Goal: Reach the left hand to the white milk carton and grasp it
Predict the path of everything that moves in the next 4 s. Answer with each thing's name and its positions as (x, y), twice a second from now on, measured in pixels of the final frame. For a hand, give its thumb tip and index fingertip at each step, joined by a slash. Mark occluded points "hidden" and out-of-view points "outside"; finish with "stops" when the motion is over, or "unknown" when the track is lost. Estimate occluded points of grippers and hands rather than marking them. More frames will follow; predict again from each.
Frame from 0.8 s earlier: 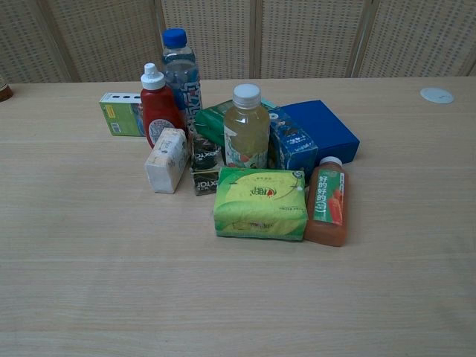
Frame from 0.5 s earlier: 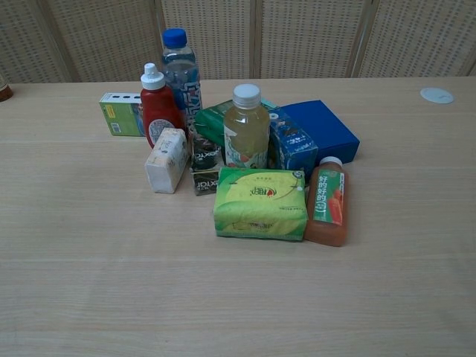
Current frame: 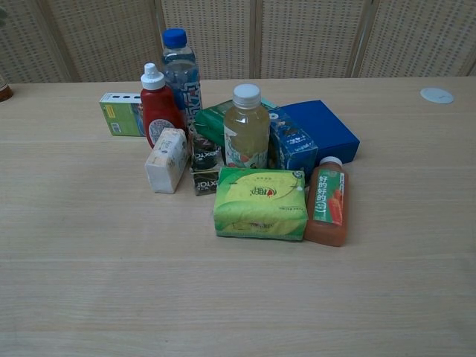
white milk carton: (167, 160) (167, 160) (167, 160) (167, 160) (167, 160) (165, 160) (165, 164) (165, 162) (165, 138)
five-fingered robot hand: outside (52, 154)/(103, 70) (98, 169)/(150, 100) (132, 179)/(179, 117) (157, 185)/(201, 132) (152, 189)/(196, 138) (157, 190)/(187, 145) (165, 183)/(181, 145) (166, 157)/(181, 119)

